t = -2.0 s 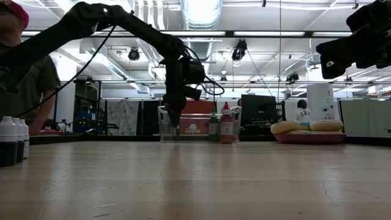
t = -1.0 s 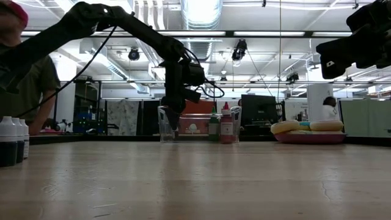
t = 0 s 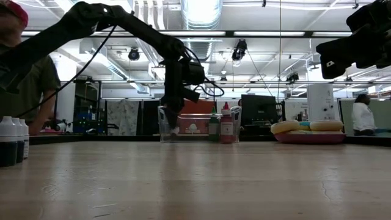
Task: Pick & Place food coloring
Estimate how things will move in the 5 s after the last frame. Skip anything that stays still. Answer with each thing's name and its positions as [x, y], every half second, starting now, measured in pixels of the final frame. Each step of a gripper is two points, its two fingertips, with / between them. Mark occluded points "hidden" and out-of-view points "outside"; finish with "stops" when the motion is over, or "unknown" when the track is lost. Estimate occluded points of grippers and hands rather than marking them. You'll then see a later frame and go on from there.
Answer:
small dark food coloring bottle with white cap: [174, 134] [183, 139] stops
robot's left gripper: [172, 126]/[171, 127] [173, 125]/[173, 126] [181, 108]/[181, 109] [188, 79]/[188, 79] [189, 56]/[189, 56] [178, 29]/[178, 29] [148, 23]/[148, 23] [76, 52]/[76, 52] [45, 78]/[40, 75] [33, 102]/[19, 97] [39, 109]/[27, 106]

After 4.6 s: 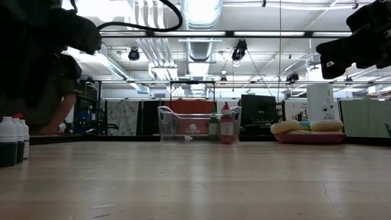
small red food coloring bottle with white cap: [23, 139] [23, 139] [23, 139] [22, 139] [21, 139] [24, 139] [25, 130] [64, 106] [109, 87] [148, 76] [168, 80]
robot's left gripper: [31, 104]/[18, 99] [40, 112]/[28, 109] [40, 124]/[27, 122] [33, 129]/[19, 128] [27, 136]/[12, 134] [23, 136]/[19, 136] [25, 127]/[22, 126] [61, 99]/[59, 98] [115, 84]/[115, 83] [147, 74]/[147, 74] [168, 77]/[168, 77]

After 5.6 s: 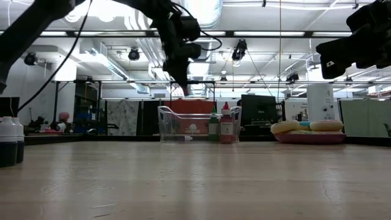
small red food coloring bottle with white cap: [185, 87] [189, 104] [190, 112] [185, 120] [180, 126] [177, 129] [178, 132] [180, 133] stops
robot's left gripper: [185, 88]/[185, 88] [188, 104]/[188, 104] [189, 110]/[190, 110] [182, 121]/[182, 121] [175, 128]/[175, 128] [175, 129]/[176, 129] [175, 129]/[176, 129] [178, 124]/[179, 124] [181, 104]/[183, 103] [190, 79]/[191, 78] [189, 74]/[190, 72]

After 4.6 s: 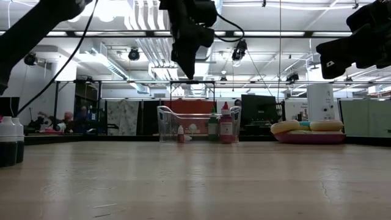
robot's left gripper: [190, 78]/[191, 77] [188, 73]/[188, 70] [145, 75]/[141, 73] [88, 76]/[82, 72] [56, 79]/[46, 73] [33, 78]/outside [13, 104]/outside [9, 125]/outside [6, 140]/outside outside [0, 143]/outside

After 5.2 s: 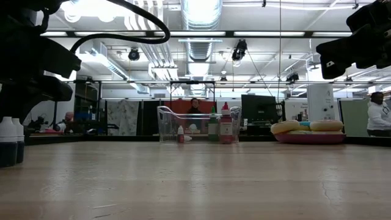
small dark food coloring bottle with white cap: hidden hidden hidden [82, 63] [144, 53] [168, 63] [173, 75] [171, 87] [170, 98] [172, 114] [173, 123]
robot's left gripper: outside outside outside [95, 62]/[93, 60] [152, 54]/[152, 52] [173, 65]/[173, 64] [173, 79]/[174, 79] [165, 87]/[165, 86] [168, 97]/[169, 97] [173, 114]/[174, 114] [171, 122]/[172, 122]

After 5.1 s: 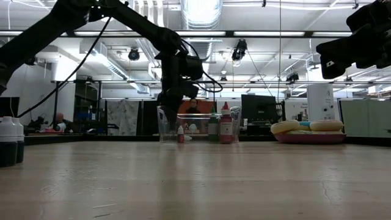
small dark food coloring bottle with white cap: [173, 125] [173, 130] [174, 133] stops
robot's left gripper: [171, 124]/[171, 124] [172, 127]/[172, 127] [172, 127]/[173, 127] [175, 121]/[176, 121] [180, 100]/[181, 100] [177, 90]/[177, 88] [144, 87]/[140, 85] [79, 86]/[70, 83] [11, 77]/outside outside outside

